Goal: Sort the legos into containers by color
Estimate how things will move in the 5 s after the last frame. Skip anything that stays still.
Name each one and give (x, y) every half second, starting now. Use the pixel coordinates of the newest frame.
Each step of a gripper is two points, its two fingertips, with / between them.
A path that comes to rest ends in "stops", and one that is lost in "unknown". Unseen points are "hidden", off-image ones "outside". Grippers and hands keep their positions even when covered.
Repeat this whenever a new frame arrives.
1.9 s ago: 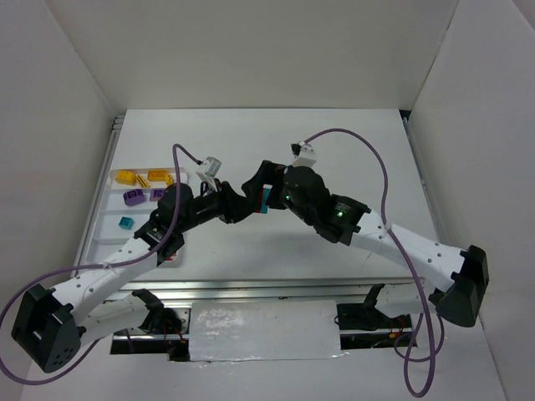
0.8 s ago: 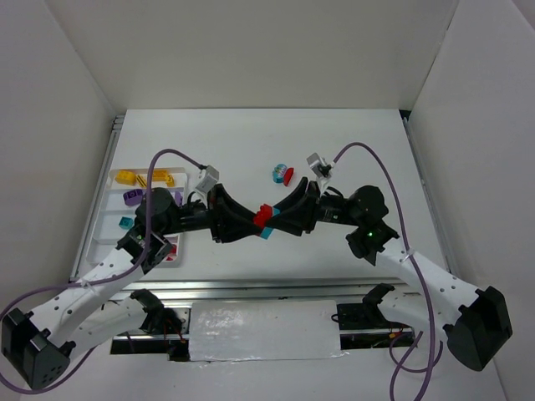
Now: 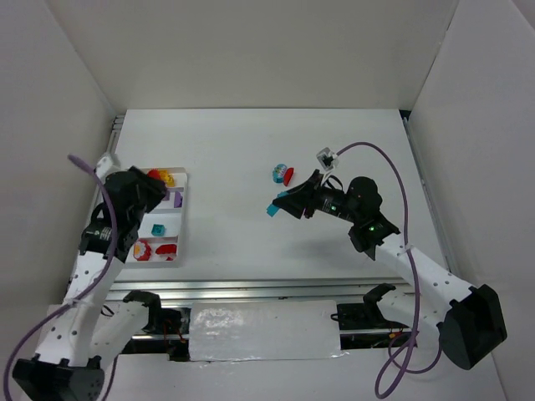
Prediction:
red rectangular brick: (154, 177) hidden (125, 249) (121, 253) hidden hidden hidden (119, 255) (119, 255) (119, 255) hidden
long teal brick: (276, 205) (275, 206) (273, 208) (268, 207) (264, 208) (265, 209) (265, 203) (196, 174) hidden (136, 231) hidden
robot's left gripper: (155, 190)/(164, 182) (127, 242)/(131, 232) (114, 249)/(116, 236) (114, 246)/(122, 218) (213, 189)/(222, 191) (256, 203)/(260, 221) (271, 217)/(272, 225) (206, 181)/(216, 179) (131, 229)/(138, 219) (129, 231)/(143, 207) (188, 204)/(213, 197)
robot's right gripper: (274, 200)/(278, 195) (273, 200)/(277, 196) (270, 203)/(274, 200) (266, 203)/(271, 200) (262, 205)/(264, 202) (260, 207)/(261, 203) (262, 207)/(262, 201) (271, 183)/(287, 182) (272, 190)/(291, 193) (270, 189)/(290, 192) (270, 169)/(294, 177)

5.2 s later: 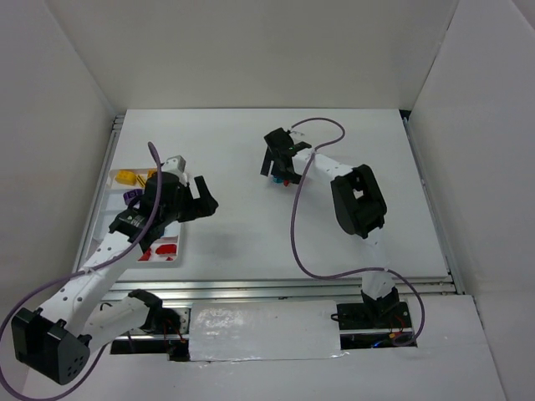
teal oval printed brick: (279, 175) (282, 180) (244, 201) (238, 203) (231, 219) (222, 240) (225, 246) (228, 234) (196, 210) (145, 199) hidden
red curved brick: (288, 178) (292, 182) (251, 194) (245, 195) (241, 212) (236, 233) (239, 241) (246, 229) (262, 208) (268, 200) (259, 207)
robot's left gripper: (190, 208)/(216, 203) (193, 213)/(218, 209) (215, 205)/(235, 198) (232, 206)/(240, 202) (232, 206)/(238, 205) (220, 232)/(224, 241) (225, 238)/(226, 248) (230, 230)/(230, 239) (210, 191)/(218, 193) (115, 223)/(121, 212) (113, 226)/(117, 215)
robot's right gripper: (270, 175)/(294, 181) (277, 181)/(294, 184) (240, 213)/(253, 199) (232, 215)/(246, 200) (233, 221)/(251, 201) (263, 237)/(271, 215) (250, 255)/(249, 233) (242, 248)/(242, 239) (265, 208)/(269, 203) (267, 210)/(272, 206) (257, 218)/(262, 214)

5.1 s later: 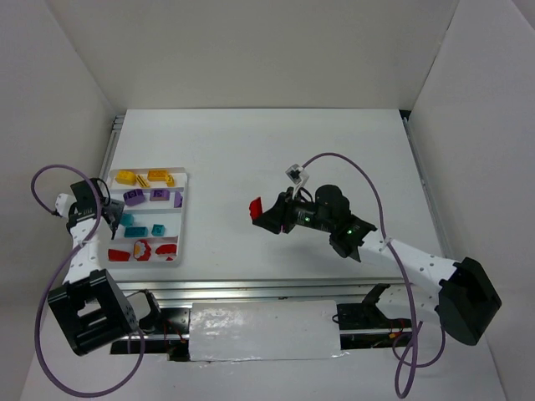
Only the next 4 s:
red curved brick: (256, 209) (225, 216) (169, 231) (149, 239) (155, 242) stops
robot's left gripper: (112, 228)/(118, 210) (103, 221)/(114, 195) (94, 203)/(115, 180) (110, 187)/(134, 171) (98, 187)/(123, 167) (96, 190)/(121, 169) (127, 182)/(156, 172) (92, 227)/(126, 215) (90, 235)/(123, 220)
robot's right gripper: (253, 220)/(258, 217) (222, 225)/(228, 221) (170, 244)/(177, 239) (150, 248)/(158, 242) (146, 252)/(164, 237) (176, 250)/(196, 233) (292, 189)/(324, 180) (397, 211)/(422, 208) (408, 219)/(432, 216)

